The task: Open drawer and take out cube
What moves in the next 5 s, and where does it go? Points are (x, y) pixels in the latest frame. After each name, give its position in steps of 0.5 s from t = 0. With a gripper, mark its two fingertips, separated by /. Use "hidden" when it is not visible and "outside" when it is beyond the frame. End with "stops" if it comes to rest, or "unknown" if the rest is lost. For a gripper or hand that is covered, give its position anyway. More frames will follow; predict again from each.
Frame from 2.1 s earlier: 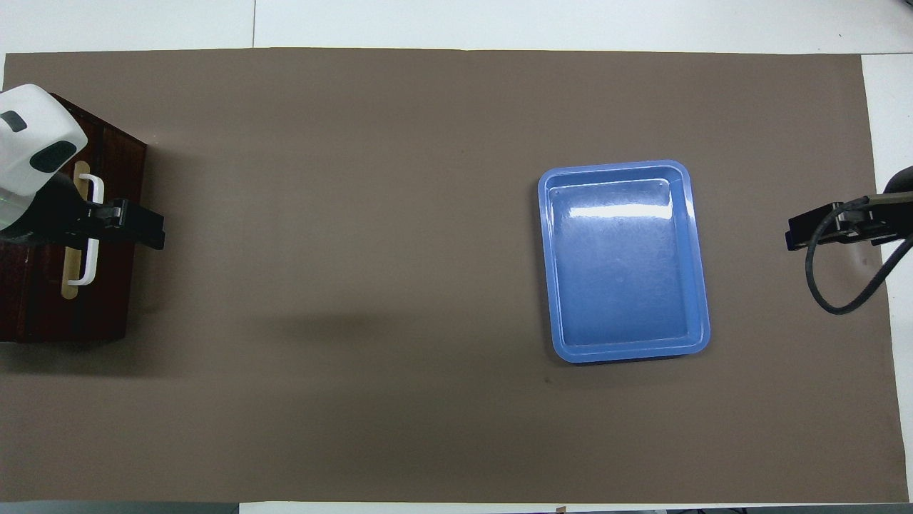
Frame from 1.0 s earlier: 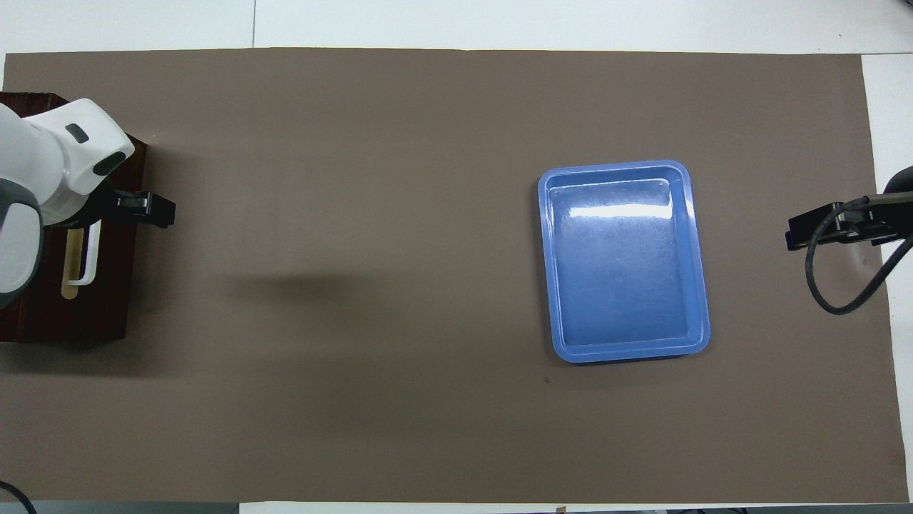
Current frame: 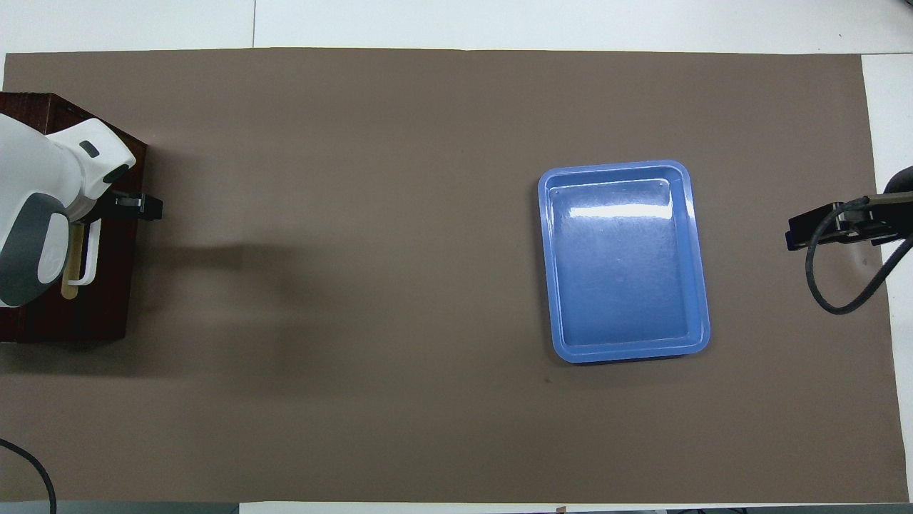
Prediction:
wooden drawer with white handle: (60, 223) (60, 223) (63, 223) (87, 223) (106, 223) stops
robot's left gripper: (149, 214)/(84, 209) (157, 224)/(95, 220) (168, 226)/(106, 219) (216, 229)/(157, 216) (251, 238)/(194, 220) (243, 235)/(182, 218) (179, 207)/(105, 200) (100, 184)/(33, 214) (97, 183)/(64, 243) (106, 190)/(96, 252) (118, 199)/(109, 257)

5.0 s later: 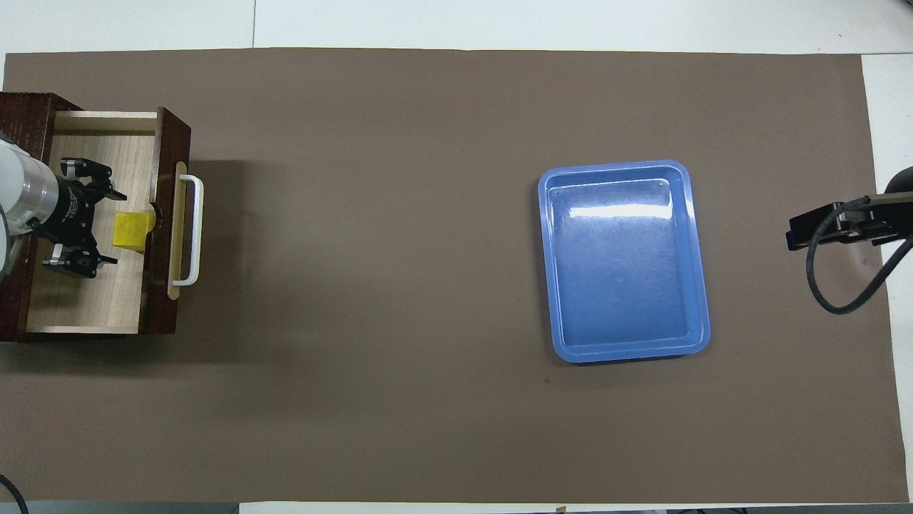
yellow cube: (133, 231) (133, 232) (125, 223) (143, 203) (253, 202) (316, 208) (337, 209) (348, 211) (356, 213) (363, 218) (362, 218)
robot's left gripper: (119, 200)/(111, 258) (127, 207)/(121, 260) (123, 213)/(120, 247) (124, 180)/(117, 217) (255, 185)/(254, 222) (300, 191)/(301, 227) (322, 196)/(326, 232) (327, 195)/(332, 230) (338, 198)/(343, 234) (344, 203)/(348, 238) (343, 204)/(348, 239)
robot's right gripper: (873, 235)/(794, 240) (873, 235)/(794, 240) (871, 235)/(792, 240) (871, 235)/(792, 240) (836, 245)/(762, 245) (725, 289)/(671, 249) (547, 284)/(522, 225) (456, 282)/(447, 223) (402, 271)/(395, 214) (397, 268)/(386, 209) (395, 265)/(385, 206)

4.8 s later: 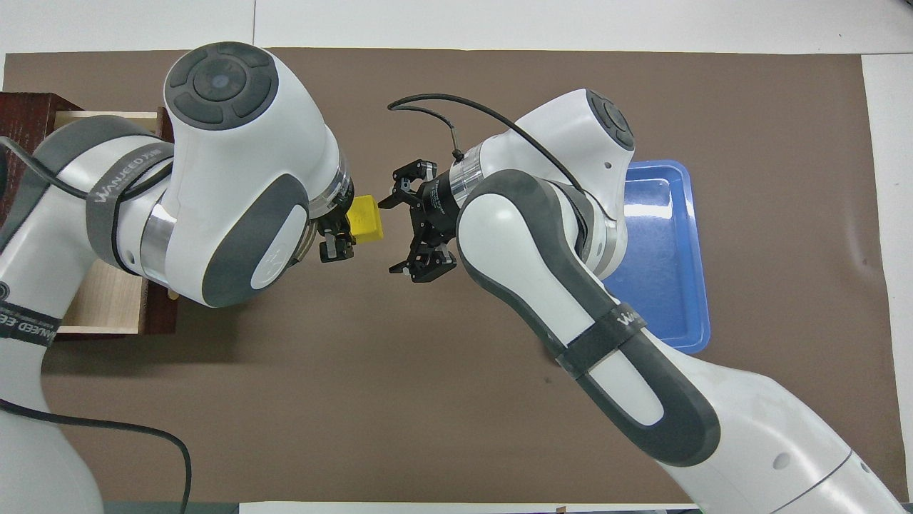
wooden drawer with white handle: (110, 223) (110, 223) (110, 223) (110, 223) (110, 223) (110, 223) (110, 223) (110, 223) (110, 223) (105, 224) (81, 224)
yellow cube: (361, 218) (362, 219) (364, 220) (366, 221) (368, 223) (373, 227) (402, 216) (468, 188) (562, 181) (636, 226) (657, 270)
robot's left gripper: (343, 204)/(347, 239) (344, 204)/(348, 240) (344, 205)/(349, 241) (347, 207)/(352, 242) (348, 210)/(352, 245) (350, 214)/(354, 249) (340, 198)/(348, 254) (291, 191)/(289, 250) (216, 218)/(203, 273) (179, 219)/(162, 274) (126, 216)/(109, 271)
robot's right gripper: (395, 267)/(384, 208) (398, 260)/(389, 202) (386, 253)/(379, 193) (375, 264)/(366, 204) (372, 256)/(365, 209) (373, 250)/(368, 215) (396, 243)/(391, 209) (451, 208)/(448, 175) (571, 196)/(563, 165) (649, 240)/(637, 211) (661, 286)/(647, 258)

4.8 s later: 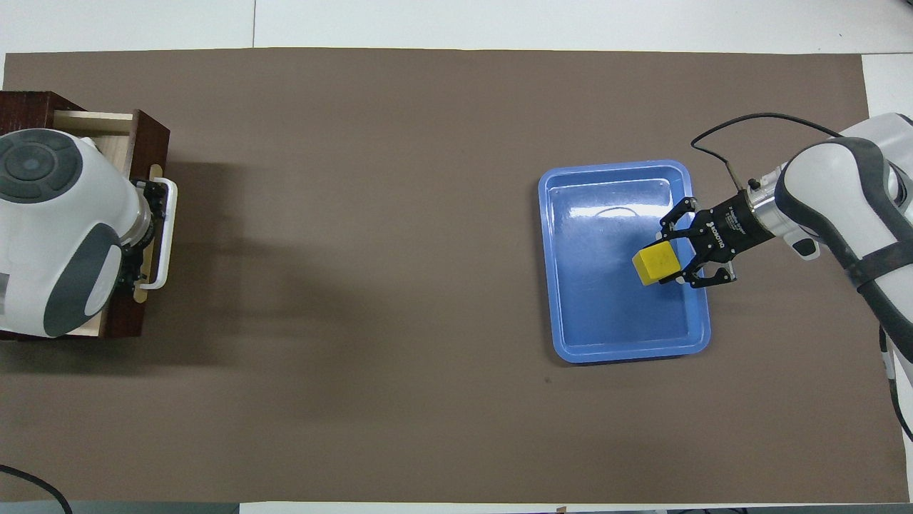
wooden drawer with white handle: (91, 224) (60, 223) stops
yellow cube: (656, 263) (658, 285) (639, 273) (628, 268) stops
robot's left gripper: (159, 218)/(142, 273) (80, 217)/(62, 273) (96, 189)/(80, 247) (138, 155)/(107, 218) (150, 173)/(89, 217) (128, 214)/(55, 225) (126, 221)/(53, 226) (130, 223)/(57, 225) stops
robot's right gripper: (661, 277)/(647, 249) (662, 301)/(649, 273) (649, 288)/(639, 260) (629, 283)/(620, 255) (636, 291)/(622, 245) (675, 280)/(647, 232) (770, 248)/(712, 221) (861, 253)/(784, 252) (871, 261)/(792, 274) (874, 261)/(795, 273) (884, 258)/(805, 268)

